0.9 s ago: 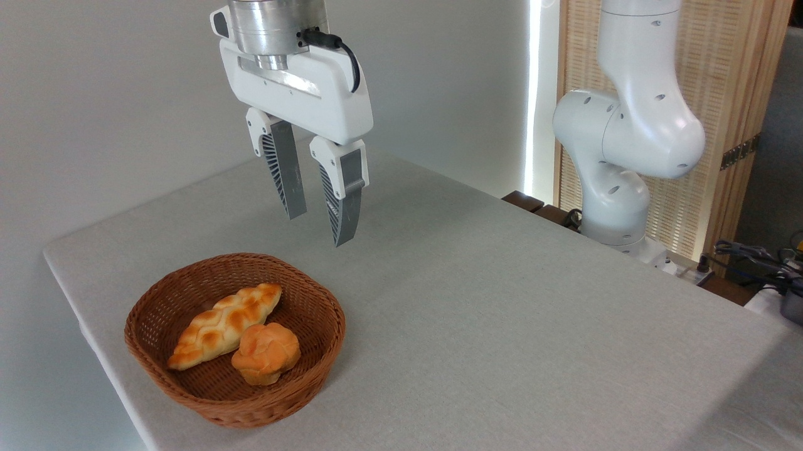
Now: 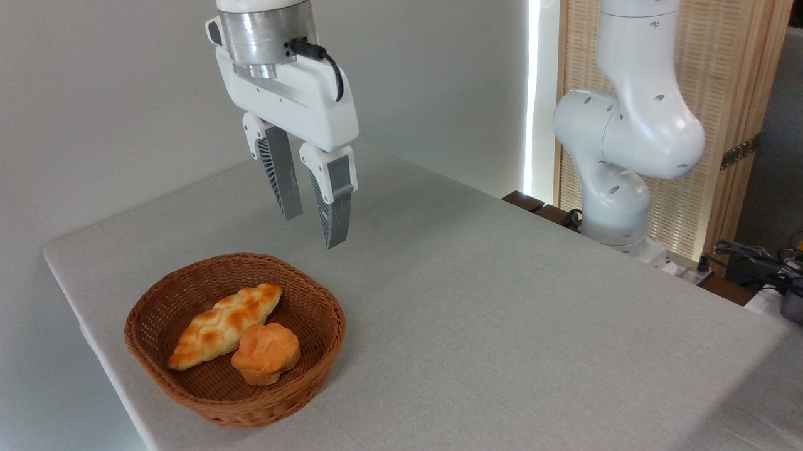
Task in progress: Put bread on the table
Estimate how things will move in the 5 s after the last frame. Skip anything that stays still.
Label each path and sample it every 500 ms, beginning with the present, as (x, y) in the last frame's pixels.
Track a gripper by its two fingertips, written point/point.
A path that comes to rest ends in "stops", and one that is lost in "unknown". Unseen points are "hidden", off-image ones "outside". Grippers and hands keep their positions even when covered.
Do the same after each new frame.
round orange muffin-shaped bread: (266, 353) (266, 353) (266, 353) (266, 353) (267, 355) (267, 357) (267, 357) (257, 341) (283, 308) (361, 282) (399, 287)
robot gripper: (294, 217)/(336, 244) (253, 242)/(285, 274) (223, 270)/(246, 304) (253, 312)/(265, 350) (262, 327)/(269, 364) (265, 334)/(270, 370) (266, 342)/(270, 370) (254, 325)/(260, 347) (277, 291)/(288, 310) (352, 266)/(364, 283) (390, 273)/(401, 290)

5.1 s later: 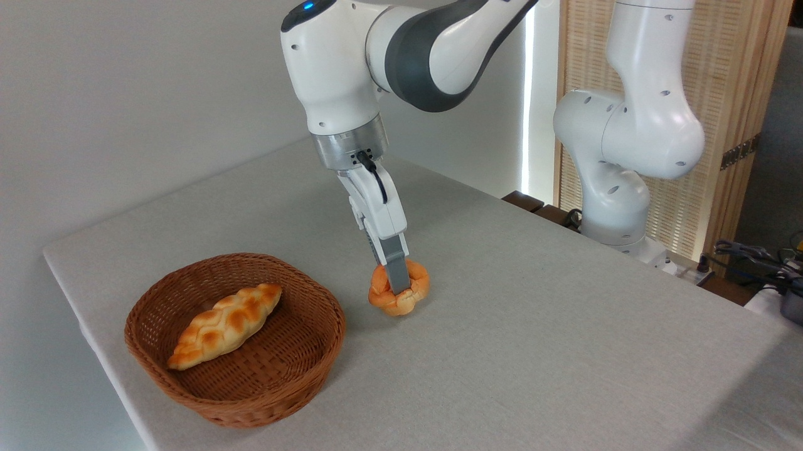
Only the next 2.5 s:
robot gripper: (390, 273)/(401, 291) (385, 268)/(406, 299) (348, 244)/(369, 276) (291, 207)/(330, 236) (282, 201)/(325, 231) (284, 202)/(328, 232)

